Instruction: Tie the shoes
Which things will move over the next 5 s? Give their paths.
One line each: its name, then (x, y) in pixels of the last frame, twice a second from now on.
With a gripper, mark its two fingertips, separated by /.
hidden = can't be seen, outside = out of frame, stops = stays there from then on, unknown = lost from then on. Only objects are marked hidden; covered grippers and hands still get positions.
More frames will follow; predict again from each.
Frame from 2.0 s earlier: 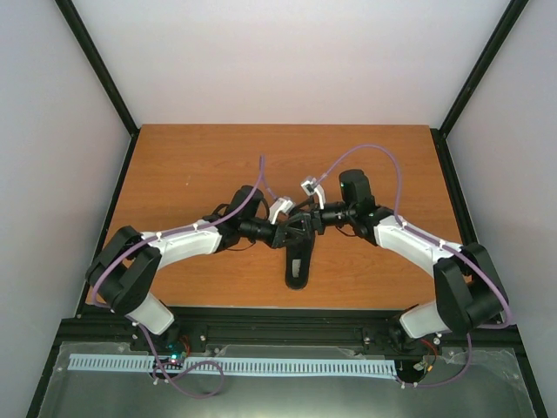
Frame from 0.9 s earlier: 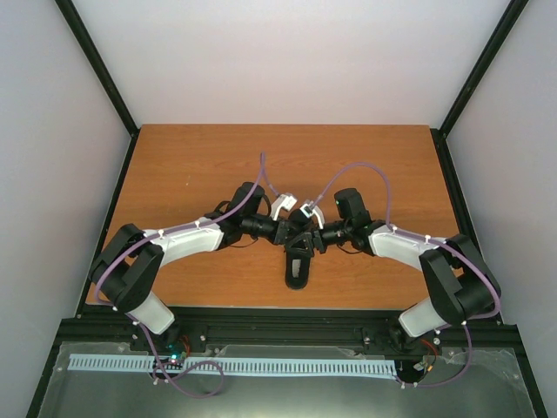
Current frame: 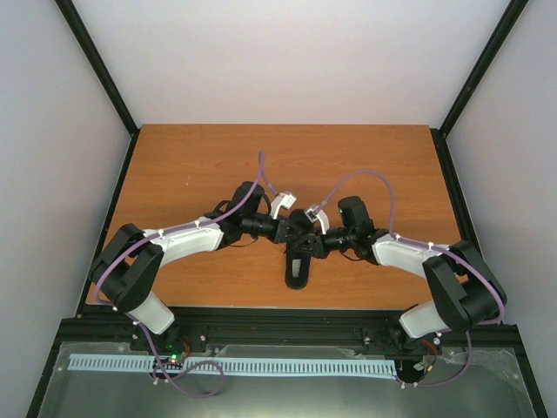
robot's left gripper: (304, 234)/(305, 234) (301, 232)/(306, 234) (290, 231)/(297, 235) (282, 229)/(288, 233) (298, 238)/(304, 242) (299, 236)/(304, 241) (301, 241)/(306, 246) (306, 244)/(308, 246) (301, 235)/(302, 235) (280, 226)/(280, 226) (273, 234)/(274, 234)
robot's right gripper: (292, 245)/(293, 244) (296, 243)/(296, 243) (298, 242)/(298, 242) (304, 244)/(304, 244) (305, 243)/(305, 243) (306, 241)/(306, 241) (308, 240)/(308, 240) (308, 239)/(308, 239) (304, 242)/(313, 241) (309, 239)/(326, 237) (317, 247)/(333, 253)

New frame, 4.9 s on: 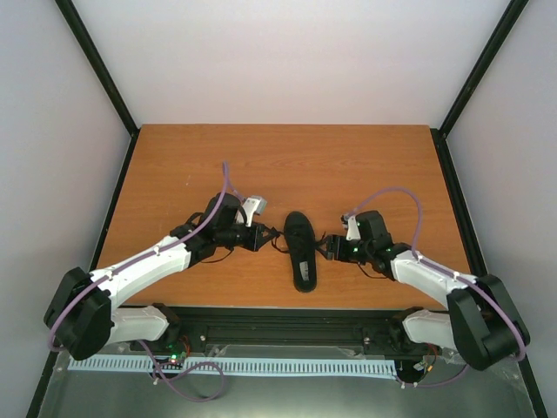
black shoelace: (296, 240) (296, 239) (299, 238) (303, 235) (307, 235) (309, 245) (303, 250) stops
robot's left gripper: (273, 234)/(274, 234) (274, 235)/(274, 235) (275, 236)/(276, 236) (274, 235)/(274, 235) (254, 237)/(255, 237) (236, 248)/(237, 248) (227, 259)/(227, 259) (223, 261)/(240, 258) (265, 247)/(279, 253) (275, 245)/(287, 255) (279, 249)/(289, 259)
robot's right gripper: (317, 246)/(333, 249) (315, 236)/(329, 248) (313, 238)/(324, 250) (319, 236)/(320, 236) (375, 224)/(375, 224) (397, 239)/(397, 239) (394, 250)/(394, 250) (389, 246)/(389, 247) (387, 245)/(387, 245) stops

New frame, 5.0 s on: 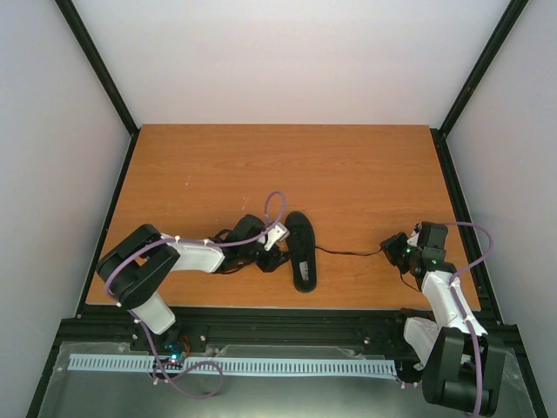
black shoelace: (302, 253) (302, 253) (307, 248) (297, 249) (288, 250) (288, 250) (288, 250) (288, 250) (288, 250) (287, 250) (283, 245)
robot's left gripper: (279, 249)/(289, 259) (286, 253)/(287, 254) (294, 245)/(295, 246) (296, 247)/(297, 248) (295, 247)/(296, 248) (295, 248)/(296, 248) (295, 248)/(296, 248) (295, 248)/(295, 249) (295, 249)/(296, 250) (294, 249)/(295, 250) (270, 222)/(287, 234)
robot's right gripper: (383, 244)/(383, 244) (383, 244)/(383, 244) (386, 227)/(387, 227) (339, 203)/(339, 203) (300, 190)/(318, 198) (300, 234)/(312, 233) (293, 243)/(300, 241) (294, 244)/(297, 243) (291, 247)/(295, 245) (294, 246)/(294, 246) (296, 247)/(296, 247)

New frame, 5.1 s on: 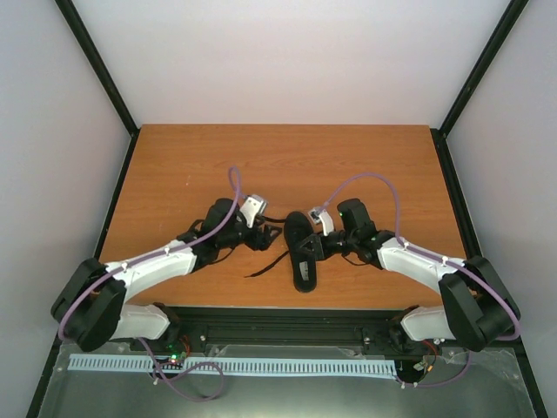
black shoelace: (283, 245) (283, 245) (283, 245) (283, 245) (283, 247) (282, 251) (282, 250) (282, 249) (284, 249) (292, 257) (299, 264)
robot's left gripper: (263, 219)/(280, 229) (257, 211)/(275, 215) (260, 215)/(277, 218) (262, 215)/(278, 218) (255, 237)/(271, 240) (255, 239)/(270, 244) (270, 241)/(282, 245) (279, 239)/(280, 239) (264, 236)/(265, 236) (292, 274)/(293, 274) (306, 270)/(319, 275)

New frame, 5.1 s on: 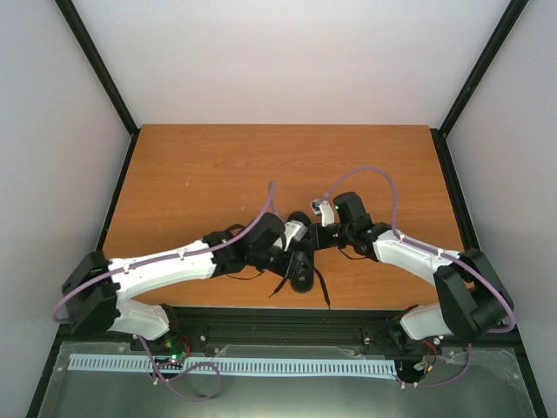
robot's left gripper: (298, 262)/(312, 268) (283, 242)/(292, 246) (291, 245)/(296, 249) (294, 243)/(298, 247) (298, 244)/(299, 245) (295, 245)/(295, 245) (292, 246)/(292, 246) (292, 246)/(292, 247) (291, 247)/(291, 247) (291, 251)/(292, 251) (291, 264)/(292, 264)
robot's right gripper: (297, 238)/(298, 238) (298, 243)/(298, 243) (297, 242)/(297, 242) (297, 243)/(297, 243) (297, 242)/(297, 242) (297, 251)/(311, 245) (306, 266)/(322, 264) (309, 271)/(314, 270) (315, 265)/(316, 265) (311, 250)/(311, 250) (303, 250)/(303, 250)

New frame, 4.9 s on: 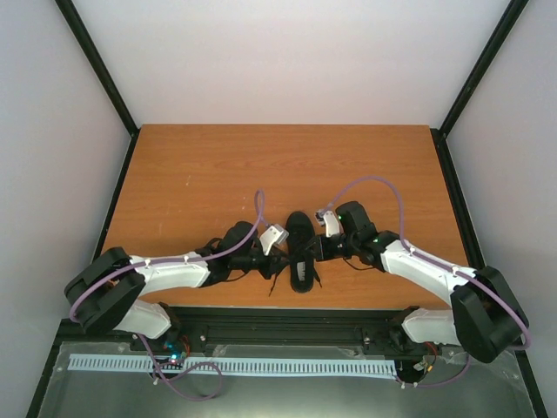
robot's left gripper: (293, 260)/(293, 260) (277, 272)/(283, 278) (272, 242)/(283, 245) (287, 251)/(295, 253) (295, 253)/(296, 253) (296, 251)/(296, 251) (296, 250)/(296, 251) (295, 249)/(296, 249) (297, 248)/(298, 248) (295, 254)/(298, 255) (288, 244)/(297, 246)

